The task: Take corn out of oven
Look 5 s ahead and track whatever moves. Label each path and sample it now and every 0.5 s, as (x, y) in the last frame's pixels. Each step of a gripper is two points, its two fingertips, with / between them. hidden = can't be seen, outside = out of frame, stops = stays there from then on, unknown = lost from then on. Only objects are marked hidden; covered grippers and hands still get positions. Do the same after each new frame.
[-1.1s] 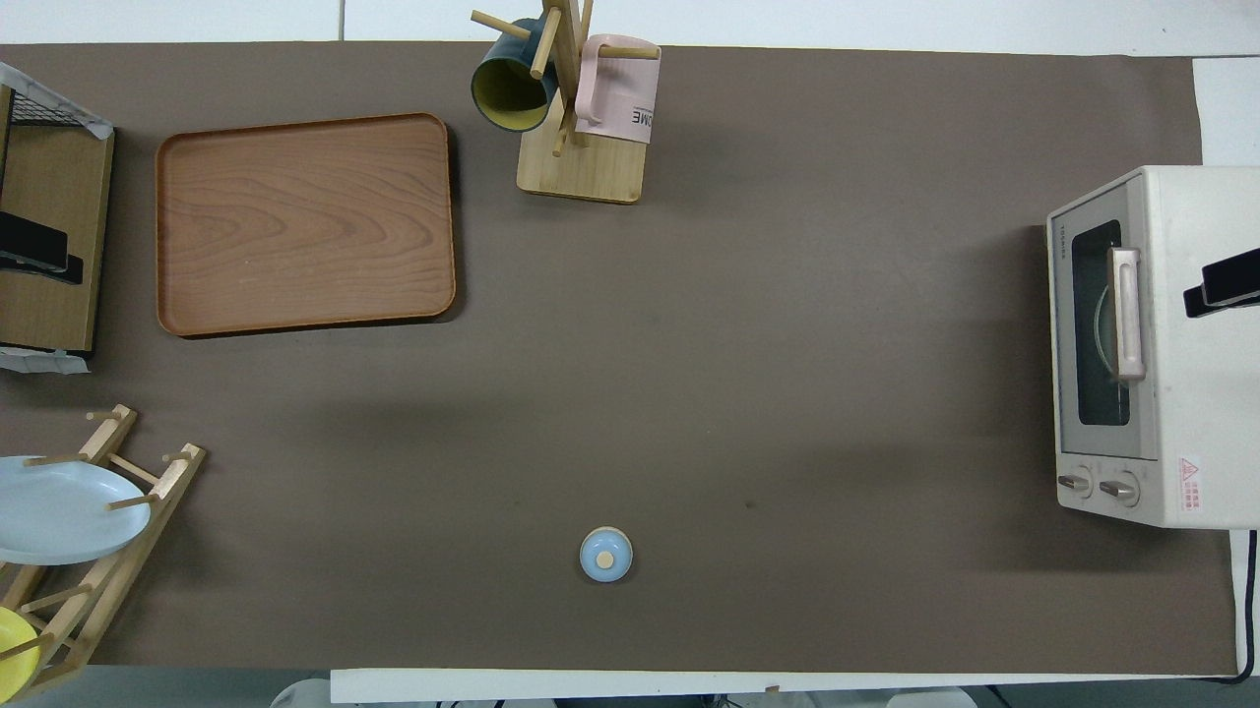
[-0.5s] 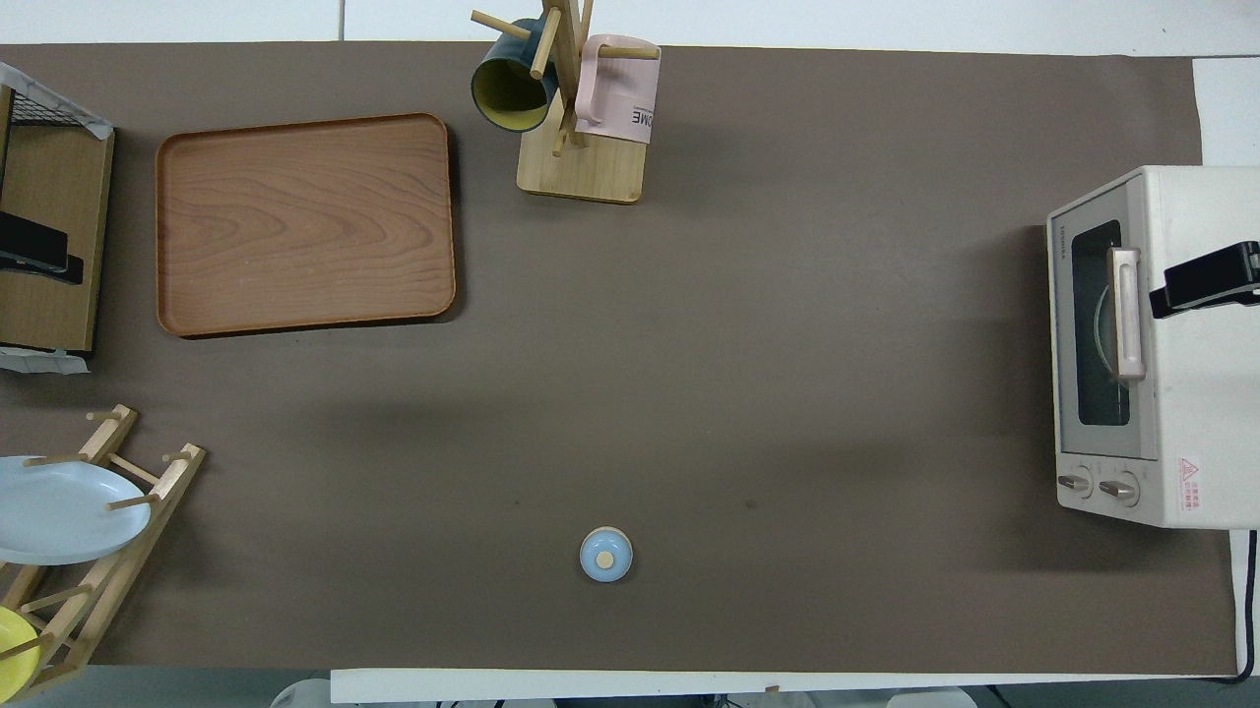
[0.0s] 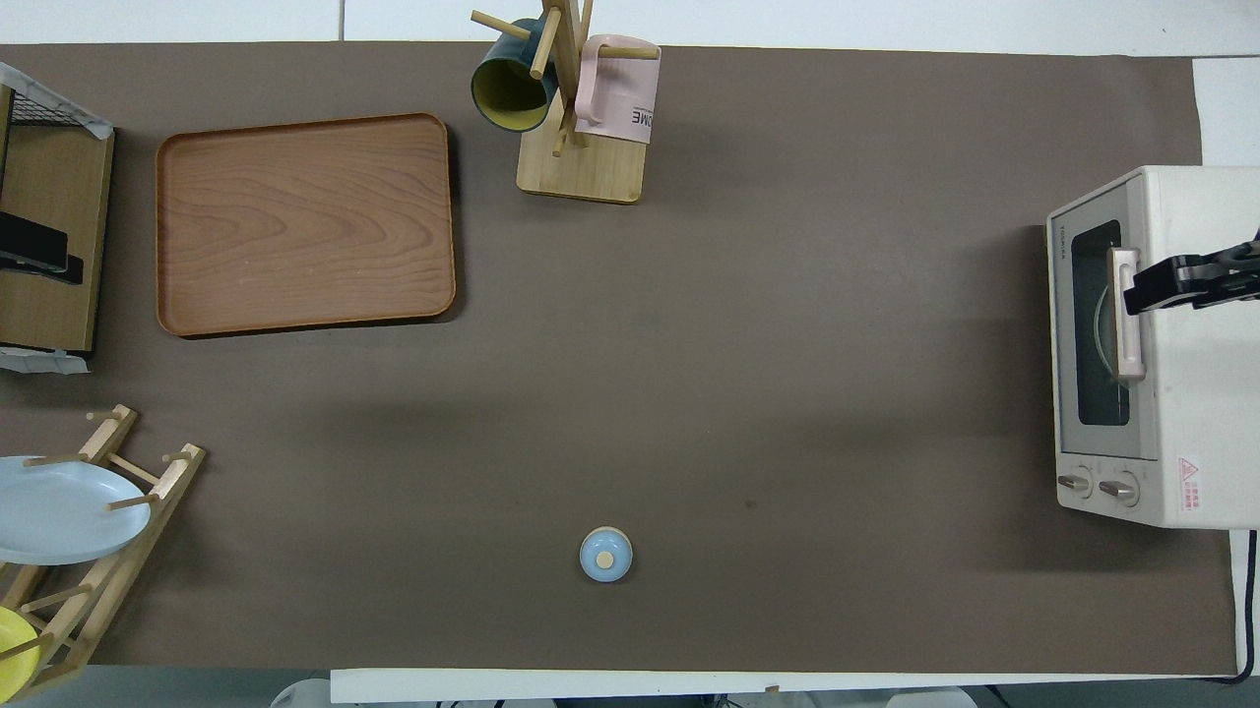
toaster oven door: (1102, 319) (1102, 319) (1101, 319) (1094, 318) (1031, 325) (995, 333) stops
pale green plate: hidden hidden hidden hidden (1081, 338) (1081, 338) (1081, 338) hidden hidden hidden (638, 328)
yellow corn cob: hidden hidden hidden hidden (1112, 342) (1094, 341) hidden hidden hidden (929, 315) (775, 325)
robot's right gripper: (1190, 296)/(1128, 302) (1140, 311)/(1139, 312) (1125, 315)/(1124, 315) (1104, 316)/(1103, 316) (985, 311)/(984, 312) (877, 281)/(876, 281) (1006, 277)/(955, 274) (1033, 301)/(980, 295) (1002, 314)/(983, 312) (930, 298)/(927, 298) (626, 300)/(624, 300)

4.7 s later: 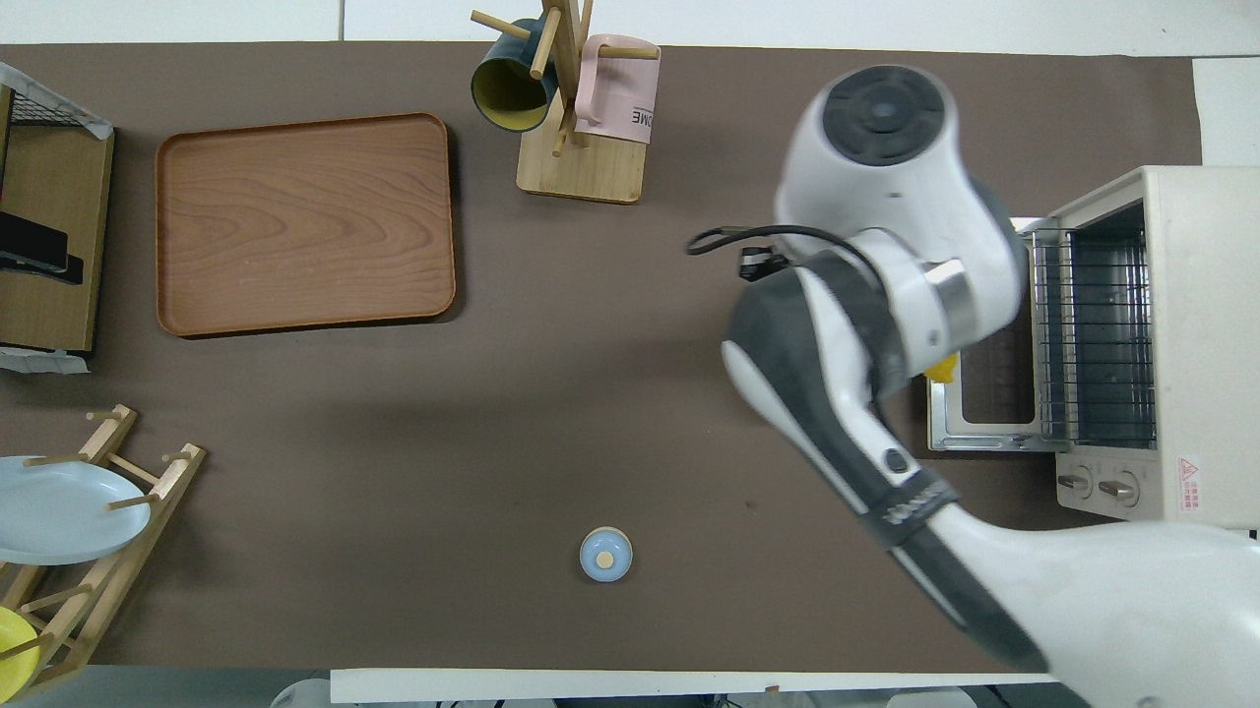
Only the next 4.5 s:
toaster oven door: (992, 334) (992, 334) (992, 334) (992, 334) (992, 334) (992, 334) (992, 334) (1010, 328) (1062, 319) (1100, 319)
pale green plate: hidden (638, 329) (601, 336) (601, 336) (601, 336) (601, 336) (597, 326) stops
yellow corn cob: (929, 315) (688, 330) (602, 334) (602, 334) (602, 334) (605, 334) (560, 306) (377, 234) (266, 216) (207, 247)
robot's left gripper: (68, 270)/outside (68, 270)/outside (70, 298)/outside (391, 357)/(304, 364) (615, 341)/(546, 355) (619, 314)/(577, 326) (587, 292)/(550, 306) (383, 212)/(345, 223) (288, 196)/(213, 215) (142, 291)/(38, 301)
robot's right gripper: (815, 291)/(813, 291) (579, 312)/(577, 311) (555, 316)/(524, 307) (809, 231)/(755, 223) (898, 311)/(893, 310) (909, 329)/(904, 329) (920, 328)/(915, 327) (944, 321)/(939, 322) (1049, 300)/(1042, 302) (1154, 314)/(1118, 318)

